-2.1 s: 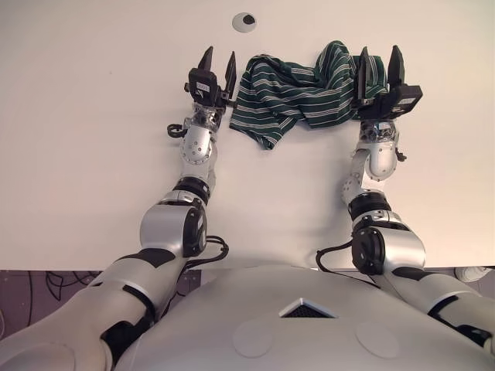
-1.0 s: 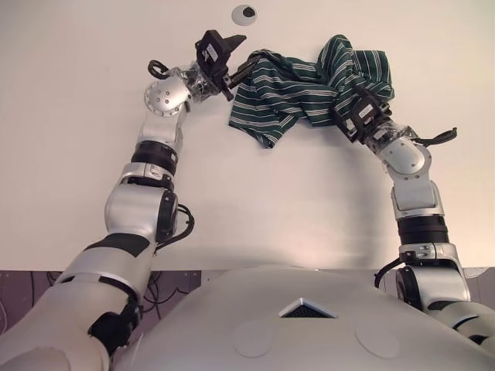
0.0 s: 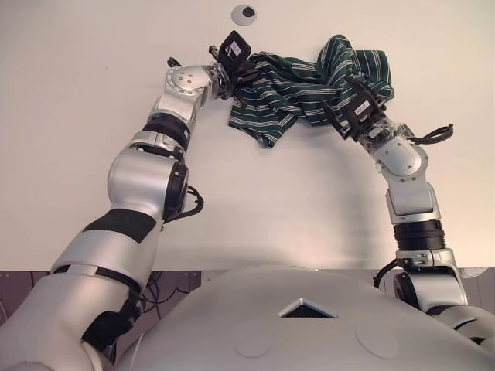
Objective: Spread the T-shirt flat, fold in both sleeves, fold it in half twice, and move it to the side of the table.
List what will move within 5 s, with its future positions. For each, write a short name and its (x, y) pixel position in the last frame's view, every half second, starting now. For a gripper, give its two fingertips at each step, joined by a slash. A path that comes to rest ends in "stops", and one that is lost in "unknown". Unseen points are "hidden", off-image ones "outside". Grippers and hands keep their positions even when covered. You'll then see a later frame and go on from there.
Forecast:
green striped T-shirt: (305, 90) (302, 102) (298, 118) (298, 119) (296, 120) (287, 126) (277, 132) (268, 146) (257, 165) (252, 177) (253, 178)
left gripper: (256, 64)/(261, 73) (251, 100)/(253, 105) (242, 136)/(243, 143) (239, 114)/(242, 135) (231, 108)/(237, 131) (225, 126)/(229, 143) (219, 145)/(220, 156) (212, 140)/(212, 149) (205, 121)/(205, 129) (203, 110)/(203, 119) (208, 113)/(208, 122)
right gripper: (322, 101)/(346, 77) (340, 89)/(366, 61) (360, 77)/(388, 46) (356, 79)/(386, 53) (352, 80)/(381, 56) (338, 91)/(358, 68) (323, 103)/(335, 81) (307, 122)/(316, 100) (289, 145)/(299, 124) (280, 158)/(290, 140) (283, 154)/(291, 144)

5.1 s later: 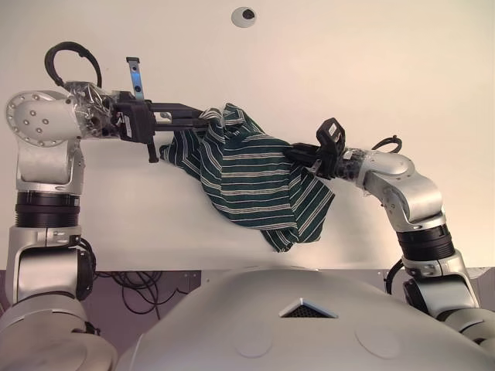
green striped T-shirt: (253, 178) (268, 80) (276, 55) (283, 30) (282, 87) (270, 191) (272, 172) (284, 131) (292, 31) (292, 6) (297, 15)
left gripper: (209, 114)/(209, 122) (189, 0)/(190, 6) outside outside outside (198, 247)/(195, 252) (221, 187)/(218, 194) (217, 130)/(215, 139) outside outside outside
right gripper: (283, 153)/(292, 145) (360, 59)/(364, 53) outside outside outside (351, 274)/(351, 269) (361, 216)/(361, 210) (412, 92)/(413, 83) outside outside outside

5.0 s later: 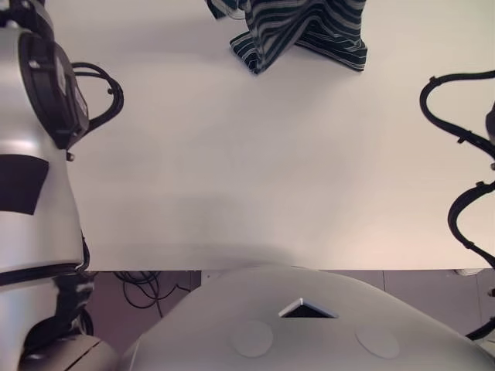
green striped T-shirt: (297, 15) (286, 93) (277, 160) (273, 181) (276, 177) (282, 178) (283, 178) (282, 176) (284, 170) stops
left gripper: outside outside (212, 221)/(217, 214) (194, 208)/(207, 194) (193, 150)/(193, 164) (194, 138)/(195, 152) (205, 111)/(205, 122) (216, 81)/(215, 87) (203, 75)/(205, 83) (158, 66)/(168, 80) (153, 191)/(159, 203)
right gripper: outside outside (351, 225)/(352, 217) (369, 213)/(371, 193) (359, 181)/(367, 162) (368, 187)/(377, 167) (348, 148)/(358, 129) (321, 96)/(333, 80) (327, 80)/(340, 66) (332, 63)/(345, 47) (356, 59)/(372, 43)

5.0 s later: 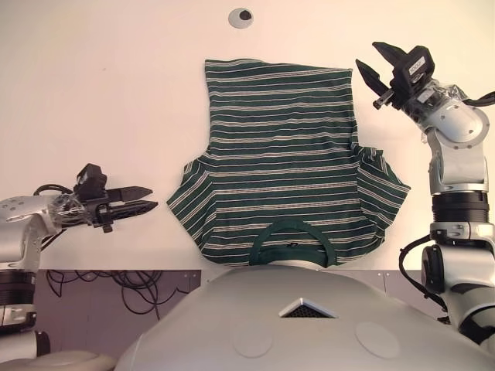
left gripper: (153, 191)/(159, 203) (169, 200)/(172, 208) (183, 202)/(184, 205) (203, 186)/(203, 189) (237, 188)/(237, 192) (243, 188)/(245, 200) (248, 186)/(252, 207) (246, 170)/(253, 199) (237, 168)/(245, 196) (226, 173)/(231, 202) (214, 201)/(219, 212)
right gripper: (356, 59)/(372, 43) (356, 62)/(372, 46) (356, 64)/(372, 49) (367, 80)/(384, 66) (396, 133)/(411, 121) (403, 167)/(413, 161) (400, 184)/(409, 181) (393, 192)/(399, 188) (380, 188)/(384, 185) (344, 179)/(348, 175) (333, 196)/(338, 184)

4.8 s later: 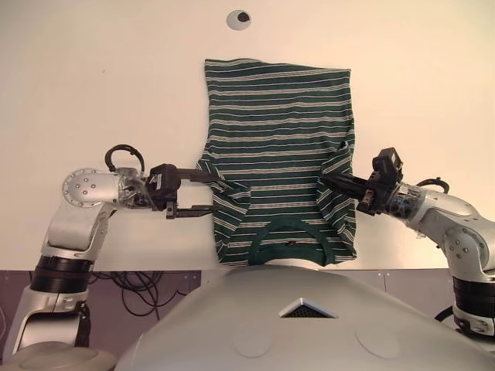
green striped T-shirt: (281, 163) (281, 164) (281, 164) (281, 164) (280, 164) (280, 177) (280, 133) (278, 126) (279, 123) (280, 125) (278, 151)
left gripper: (220, 179)/(222, 207) (206, 235)/(214, 218) (215, 245)/(221, 222) (221, 250)/(228, 238) (226, 250)/(227, 246) (206, 243)/(207, 237) (216, 86)/(217, 90) (209, 79)/(213, 86) (205, 58)/(217, 64) (237, 147)/(243, 126) (226, 119)/(231, 103)
right gripper: (321, 179)/(326, 175) (351, 221)/(357, 199) (367, 239)/(372, 214) (349, 237)/(346, 213) (340, 235)/(340, 230) (370, 237)/(370, 228) (354, 111)/(359, 105) (337, 95)/(343, 90) (346, 74)/(361, 63) (337, 134)/(346, 110) (307, 212)/(311, 186)

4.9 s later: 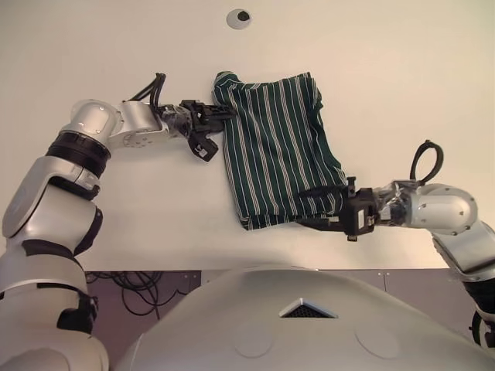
green striped T-shirt: (278, 151) (278, 152) (279, 155) (281, 167) (283, 179) (283, 182) (281, 179) (280, 175) (279, 169) (279, 165) (278, 162)
left gripper: (228, 127)/(237, 113) (219, 116)/(215, 94) (224, 205)/(227, 183) (231, 221)/(234, 206) (239, 237)/(241, 228) (238, 218)/(239, 215) (231, 174)/(232, 177) (222, 136)/(225, 143) (209, 106)/(216, 114) (206, 92)/(216, 102) (219, 103)/(227, 115)
right gripper: (295, 221)/(298, 195) (344, 190)/(350, 164) (345, 208)/(350, 182) (344, 221)/(347, 202) (343, 233)/(344, 222) (342, 218)/(344, 210) (342, 184)/(344, 176) (341, 149)/(346, 141) (342, 112)/(352, 102) (334, 95)/(346, 84) (313, 109)/(323, 98)

